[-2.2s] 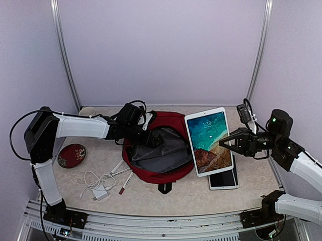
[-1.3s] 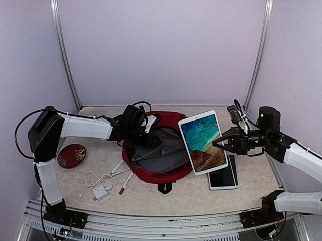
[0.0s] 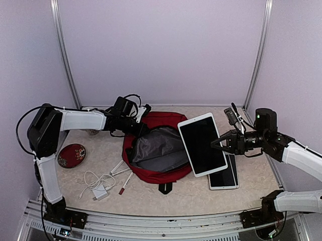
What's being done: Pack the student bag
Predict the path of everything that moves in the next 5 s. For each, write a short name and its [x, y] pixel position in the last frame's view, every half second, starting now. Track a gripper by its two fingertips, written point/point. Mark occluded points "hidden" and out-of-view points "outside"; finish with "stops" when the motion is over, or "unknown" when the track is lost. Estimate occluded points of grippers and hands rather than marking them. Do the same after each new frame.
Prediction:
white tablet: [203, 145] [192, 153] [178, 159] [168, 153] [171, 156] [170, 153] [167, 147] [165, 144] [165, 144] [165, 144] hidden
robot's left gripper: [149, 132]/[149, 132] [163, 114]/[163, 114] [166, 113]/[166, 113] [166, 112]/[166, 112] [164, 112]/[164, 112] [164, 112]/[164, 113] [166, 114]/[166, 114] [162, 111]/[162, 112] [137, 117]/[149, 119] [162, 118]/[182, 127] [193, 166]/[206, 169]
robot's right gripper: [211, 144]/[211, 144] [197, 157]/[197, 157] [181, 154]/[181, 155] [173, 139]/[181, 145] [182, 165]/[187, 165] [179, 173]/[180, 173] [170, 159]/[170, 159] [169, 152]/[172, 151] [220, 151]/[225, 152] [222, 163]/[231, 166] [224, 165]/[234, 167]

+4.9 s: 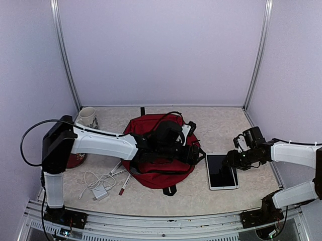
white tablet: [221, 171] [220, 171] [216, 171] [214, 169] [213, 167] [213, 168] [211, 168] [212, 169] [211, 169] [210, 168] [211, 166]
robot's left gripper: [190, 150]/[205, 156] [201, 171]/[213, 170] [202, 171]/[211, 169] [202, 168]/[208, 166] [209, 164]/[212, 163] [207, 167]/[208, 166] [206, 167]/[207, 167] [205, 166]/[205, 167] [204, 167]/[204, 167] [202, 166]/[202, 166] [202, 157]/[202, 162]
robot's right gripper: [223, 163]/[232, 165] [223, 166]/[232, 169] [219, 164]/[226, 167] [219, 164]/[225, 167] [217, 168]/[222, 172] [219, 168]/[224, 171] [224, 139]/[231, 139] [221, 146]/[223, 144] [221, 150]/[222, 148] [220, 153]/[220, 153] [219, 152]/[219, 152]

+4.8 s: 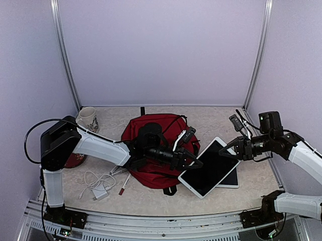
white tablet: [210, 167] [213, 164] [216, 161] [216, 161] [208, 167] [192, 161] [173, 154] [157, 150] [153, 155] [149, 158] [149, 158]
robot's left gripper: [202, 164]/[202, 165] [189, 139]/[196, 148] [172, 154]/[179, 174] [171, 163]/[173, 173] [171, 151]/[171, 152] [169, 119]/[170, 120] [168, 119]/[168, 119] [162, 114]/[162, 114] [161, 114]/[161, 114] [157, 122]/[157, 122] [147, 118]/[164, 126]
robot's right gripper: [219, 152]/[219, 152] [219, 151]/[219, 151] [224, 146]/[224, 146] [227, 146]/[228, 146] [226, 149]/[227, 149] [205, 150]/[205, 151] [180, 132]/[183, 136] [164, 159]/[174, 160] [168, 158]/[179, 157] [212, 151]/[225, 155] [233, 160]/[245, 168]

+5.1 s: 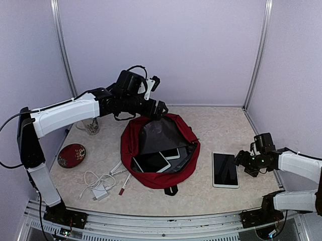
white tablet: [225, 170] [225, 170] [221, 170] [213, 169] [212, 163] [213, 162] [215, 161] [219, 145] [215, 139] [215, 146] [216, 148]
robot's left gripper: [150, 105]/[168, 112] [193, 123]/[203, 127] [206, 170]/[213, 172] [202, 166]/[210, 165] [201, 164]/[209, 163] [202, 165]/[210, 164] [199, 168]/[208, 168] [198, 139]/[208, 142] [166, 132]/[179, 140] [168, 171]/[171, 189] [170, 166]/[171, 166]
robot's right gripper: [233, 161]/[245, 169] [228, 159]/[237, 167] [225, 161]/[233, 168] [222, 162]/[227, 169] [220, 153]/[223, 161] [217, 157]/[219, 161] [220, 159]/[221, 160] [224, 144]/[224, 144] [220, 137]/[221, 137] [220, 146]/[220, 146] [223, 144]/[224, 144]

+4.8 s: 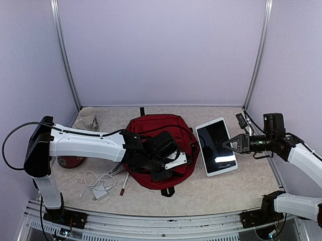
white tablet: [216, 147] [210, 152] [178, 158] [158, 150] [149, 144] [145, 148] [143, 151] hidden hidden hidden hidden
robot's left gripper: [167, 166]/[169, 173] [167, 131]/[167, 132] [167, 118]/[167, 118] [169, 119]/[169, 119] [162, 121]/[162, 121] [160, 117]/[160, 117] [156, 130]/[156, 130] [138, 134]/[154, 138] [124, 144]/[142, 145] [93, 180]/[115, 180] [94, 187]/[115, 192]
robot's right gripper: [223, 145]/[223, 145] [218, 155]/[218, 155] [183, 168]/[184, 169] [159, 142]/[159, 143] [157, 140]/[162, 144] [169, 142]/[177, 145] [185, 147]/[194, 148] [189, 150]/[202, 150] [187, 151]/[194, 151] [190, 148]/[198, 148] [191, 155]/[199, 155]

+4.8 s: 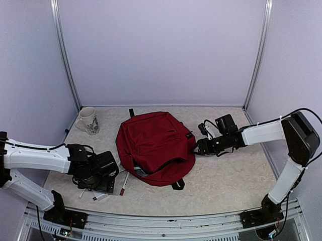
white charger with cable: [98, 187] [100, 189] [103, 191] [118, 162] [145, 139] [158, 136] [159, 135] [171, 135] [194, 129] [224, 115] [223, 125]
robot's left gripper: [90, 185]/[111, 188] [101, 192]/[120, 198] [104, 196]/[115, 199] [111, 165]/[123, 168] [152, 142]/[163, 153] [161, 137]/[172, 149] [159, 136]/[169, 147] [158, 135]/[175, 154] [168, 144]/[184, 166] [167, 163]/[175, 179] [171, 157]/[171, 158]
robot's right gripper: [191, 152]/[198, 152] [191, 155]/[198, 155] [190, 155]/[197, 156] [194, 144]/[201, 144] [172, 133]/[173, 128] [163, 142]/[164, 137] [160, 140]/[161, 138] [166, 139]/[167, 139] [201, 124]/[202, 124] [226, 117]/[227, 118] [224, 125]/[226, 126]

